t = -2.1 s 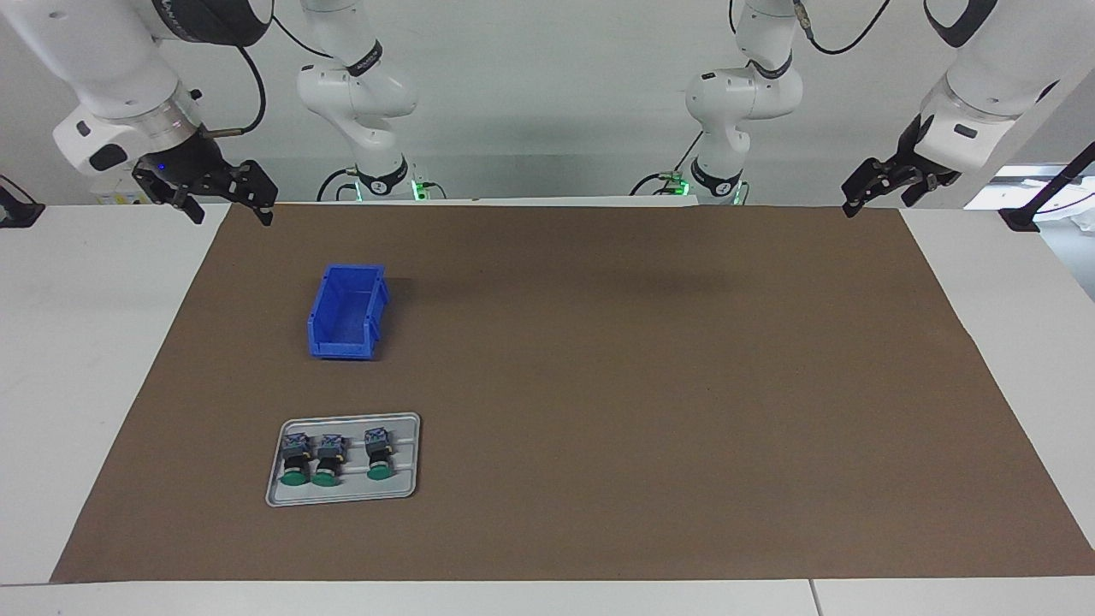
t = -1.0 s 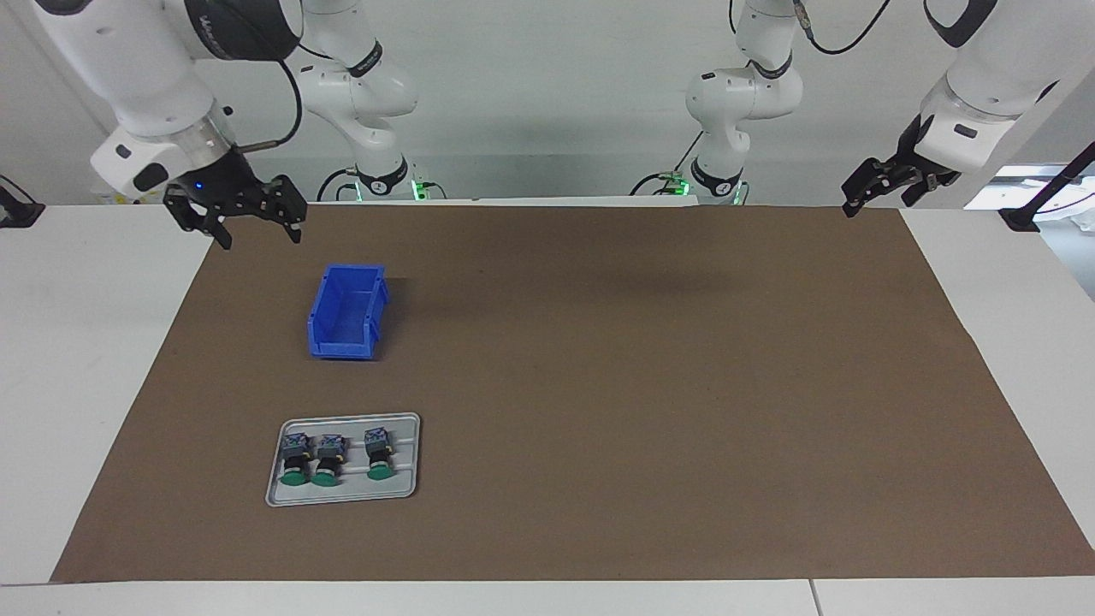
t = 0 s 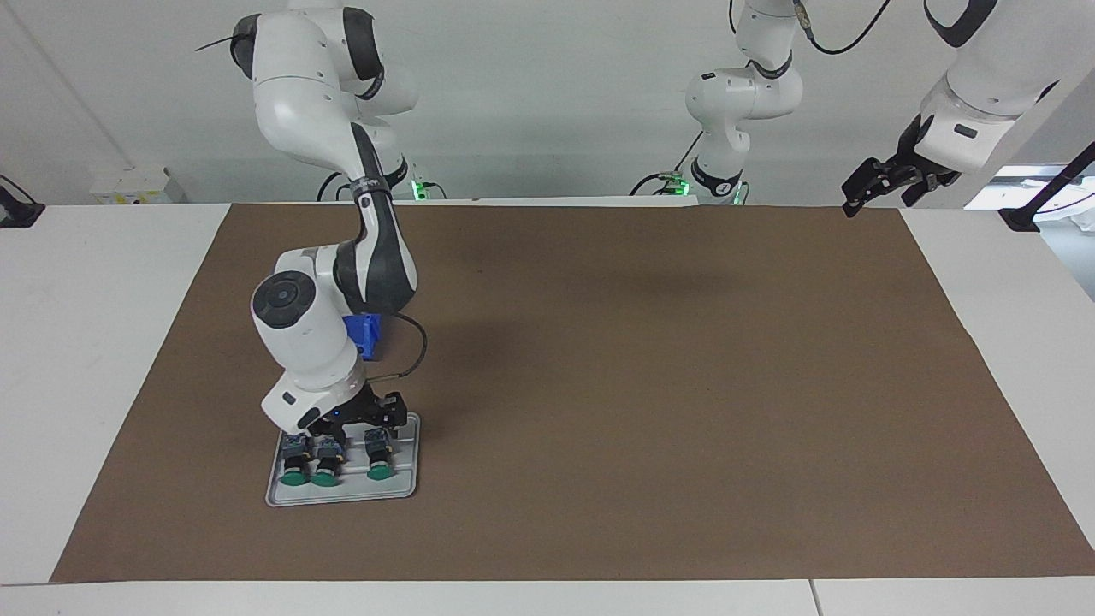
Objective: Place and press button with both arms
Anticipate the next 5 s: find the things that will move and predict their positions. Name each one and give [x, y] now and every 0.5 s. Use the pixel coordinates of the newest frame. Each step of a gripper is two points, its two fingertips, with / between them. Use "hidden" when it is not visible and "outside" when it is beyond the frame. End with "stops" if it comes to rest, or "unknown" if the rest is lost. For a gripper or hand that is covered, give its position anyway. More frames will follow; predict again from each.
green-capped push button: [378, 453] [378, 453] [378, 453] [388, 440] [444, 397] [501, 354] [549, 317] [549, 317] [550, 320] [552, 349] [551, 347]
robot's right gripper: [345, 442]/[393, 436] [354, 447]/[396, 441] [368, 446]/[393, 442] [371, 429]/[394, 425] [432, 351]/[455, 351] [527, 303]/[544, 314] [550, 303]/[562, 318] [550, 303]/[562, 318] [552, 305]/[563, 321] [559, 340]/[568, 357] [560, 340]/[562, 358]

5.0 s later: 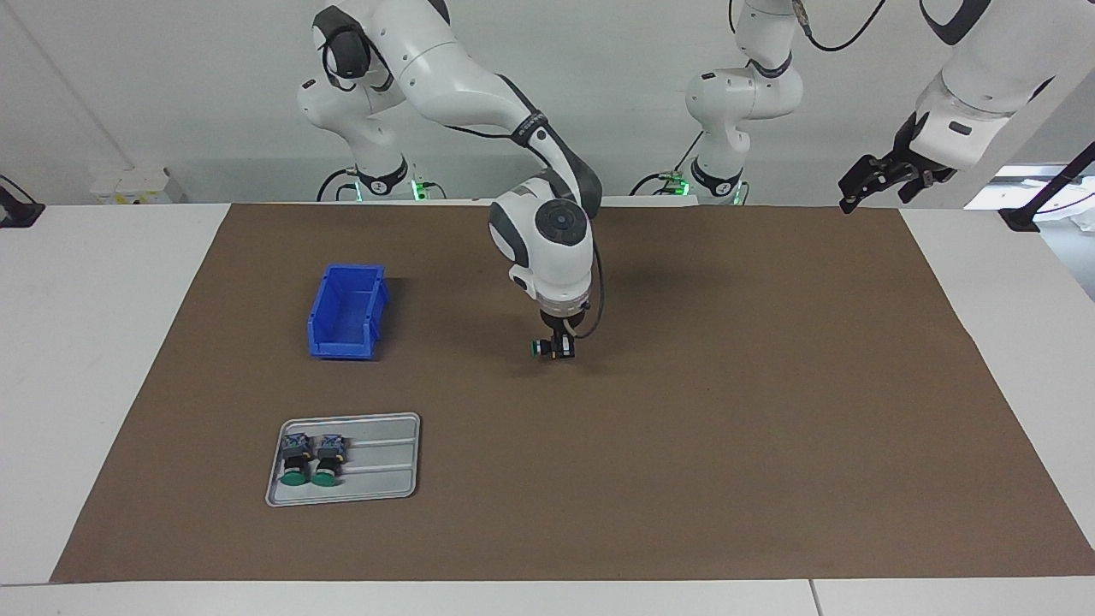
robot's left gripper: [849, 207]/[903, 197] [849, 207]/[903, 197] [849, 208]/[902, 196] [809, 227]/[851, 203] [724, 258]/[751, 223] [635, 286]/[651, 247] [565, 311]/[572, 271] [546, 353]/[550, 313] [543, 367]/[545, 328] [538, 368]/[540, 334] [538, 361]/[539, 347]
robot's right gripper: [561, 340]/[563, 358] [555, 338]/[555, 359] [526, 321]/[531, 365] [350, 257]/[376, 296] [228, 203]/[277, 223] [210, 212]/[267, 218] [204, 212]/[264, 217] [211, 214]/[273, 217] stops

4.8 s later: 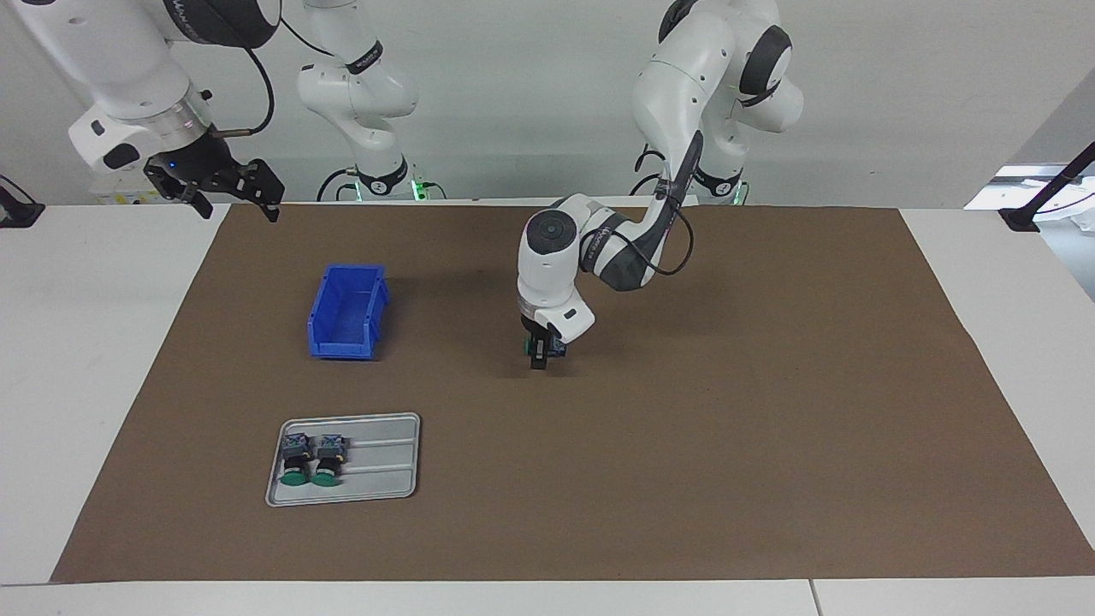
green-capped push button: [546, 346] [546, 351] [554, 354] [563, 349] [573, 344] [579, 337] [584, 330] [587, 331] stops
robot's left gripper: [538, 367]/[540, 339] [538, 361]/[539, 347] [548, 364]/[548, 350] [575, 361]/[574, 346] [567, 352]/[566, 338] [571, 350]/[568, 336] [582, 337]/[580, 323] [583, 338]/[580, 324] [585, 342]/[582, 329] stops

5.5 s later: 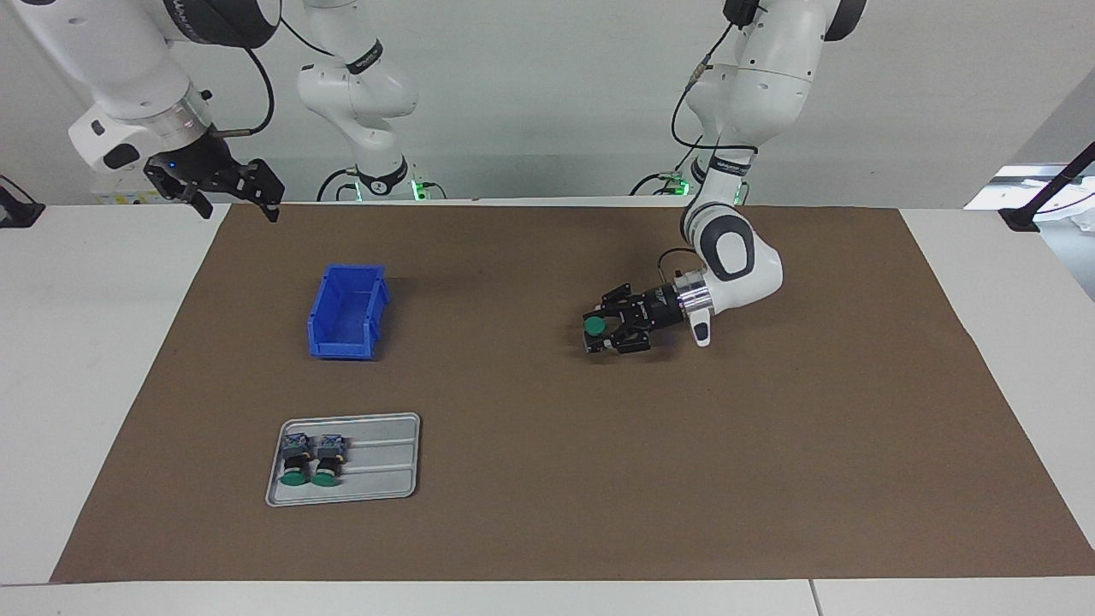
robot's left gripper: [593, 347]/[586, 323] [592, 335]/[584, 310] [592, 317]/[591, 308] [592, 316]/[593, 314] [594, 323]/[595, 323] [597, 324]/[597, 324] [597, 328]/[597, 327] [601, 326]/[602, 325] [657, 313]/[660, 309] [741, 313]/[750, 301] [805, 302]/[831, 277]
robot's right gripper: [211, 213]/[273, 217] [234, 217]/[297, 217] [322, 248]/[382, 240] [371, 275]/[428, 265] [370, 276]/[426, 266] [370, 276]/[426, 267] [370, 276]/[426, 267] [371, 276]/[426, 267] [389, 276]/[445, 268] [532, 289]/[583, 283] [571, 340]/[617, 334]

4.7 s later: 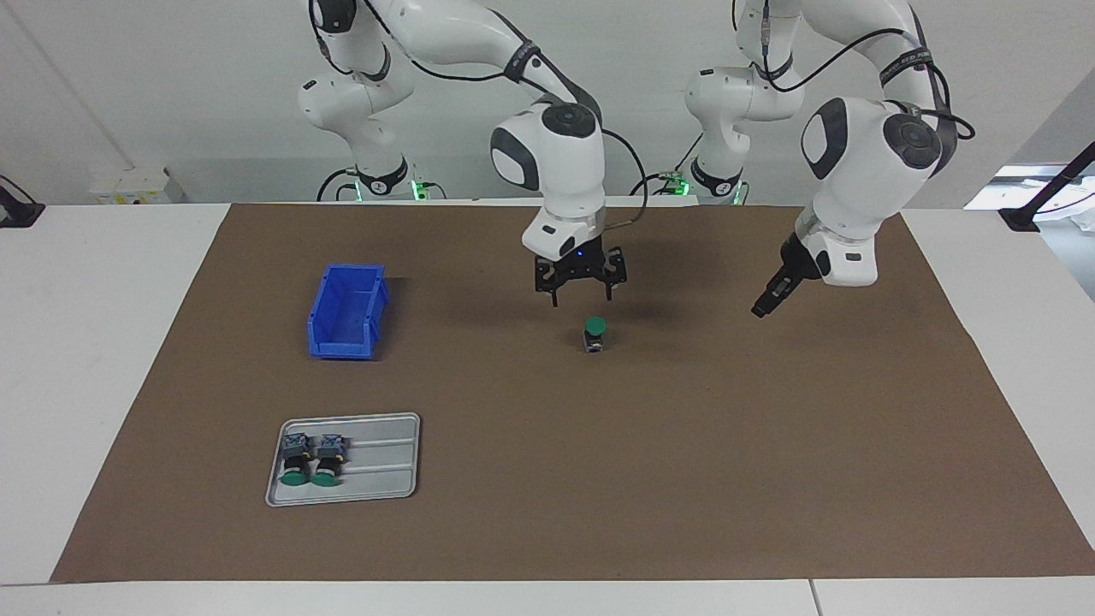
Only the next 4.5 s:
green-capped push button: [594, 335] [594, 335] [593, 335] [547, 331] [402, 315] [334, 296] [344, 309] [351, 315] stops
robot's left gripper: [764, 312]/[778, 295] [836, 285]/[869, 262] [879, 245]/[919, 223] [892, 225]/[937, 205] [887, 228]/[934, 211] [867, 229]/[917, 214] [852, 229]/[904, 215] stops
robot's right gripper: [559, 308]/[608, 303] [573, 347]/[618, 341] [582, 343]/[611, 339] [553, 349]/[571, 348] [384, 316]/[404, 314] [332, 300]/[350, 298] [341, 313]/[358, 311] [326, 312]/[367, 308] [288, 284]/[340, 279] [206, 209]/[268, 208]

